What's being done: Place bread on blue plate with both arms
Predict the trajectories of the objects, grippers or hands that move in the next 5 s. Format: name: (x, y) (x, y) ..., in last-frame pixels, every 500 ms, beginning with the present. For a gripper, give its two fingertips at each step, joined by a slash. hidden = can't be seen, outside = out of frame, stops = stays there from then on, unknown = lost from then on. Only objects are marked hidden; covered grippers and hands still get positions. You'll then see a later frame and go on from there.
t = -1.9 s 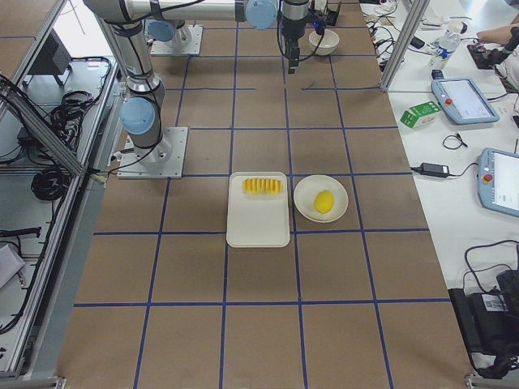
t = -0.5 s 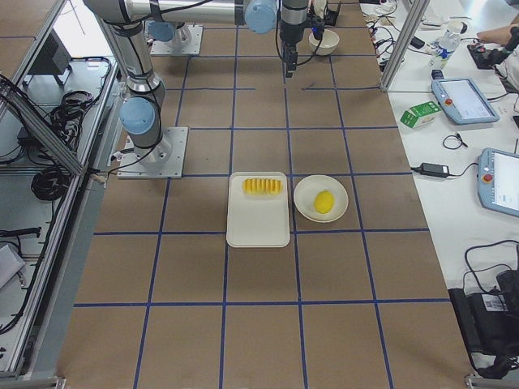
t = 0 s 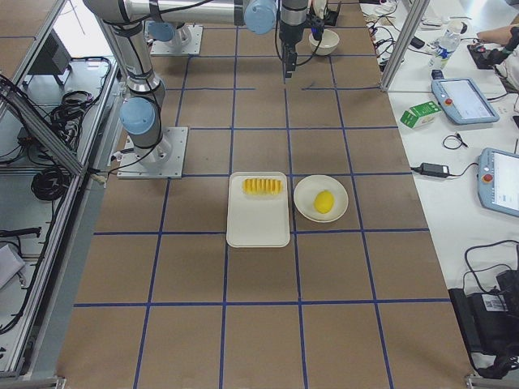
robot's right gripper: (285, 61)/(288, 77) (286, 61)/(288, 77) (286, 61)/(288, 77) (285, 62)/(287, 78) (285, 62)/(287, 78) (283, 72)/(284, 89) (279, 115)/(278, 133) (273, 157)/(273, 176) (267, 176)/(268, 196) (264, 176)/(265, 196) (263, 177)/(263, 196)

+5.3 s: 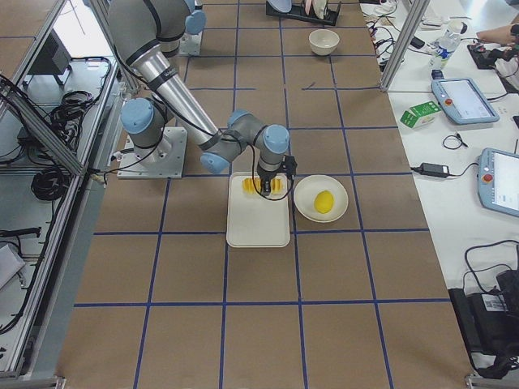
ridged yellow bread: (262, 186) (264, 186) (266, 185) (273, 180) (280, 175) (285, 157) (288, 131) (292, 106) (293, 92) (293, 85) (292, 86)
blue plate: (280, 3) (278, 2) (275, 1) (280, 9) (286, 19) (288, 35) (289, 55) (289, 75) (289, 82) stops
robot's left gripper: outside outside outside outside (277, 4)/(277, 4) (285, 32)/(285, 32) (286, 58)/(286, 58) (283, 69)/(286, 70) (285, 55)/(294, 59) (286, 15)/(293, 25) outside/(280, 1)
robot's right gripper: (263, 178)/(263, 195) (263, 186)/(263, 190) (266, 186)/(267, 190) (272, 183)/(273, 186) (279, 178)/(280, 180) (293, 157)/(293, 160) (297, 131)/(297, 133) (294, 106)/(294, 108) (294, 90)/(294, 92) (292, 82)/(292, 84) (290, 80)/(290, 82)

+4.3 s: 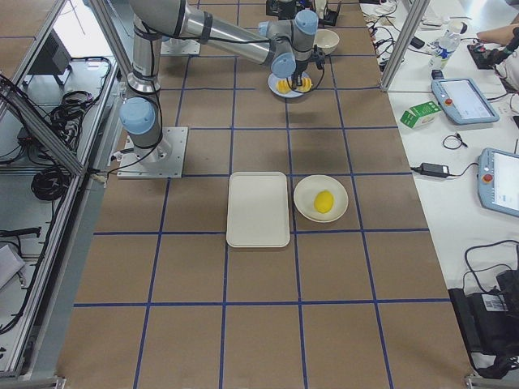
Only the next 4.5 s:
robot's left gripper: (286, 29)/(294, 37) outside/(284, 6) outside outside outside outside outside outside outside outside
robot's right gripper: (293, 84)/(294, 86) (290, 80)/(290, 82) (290, 79)/(290, 83) (297, 68)/(296, 84) (309, 67)/(310, 83) (286, 52)/(288, 69) stops

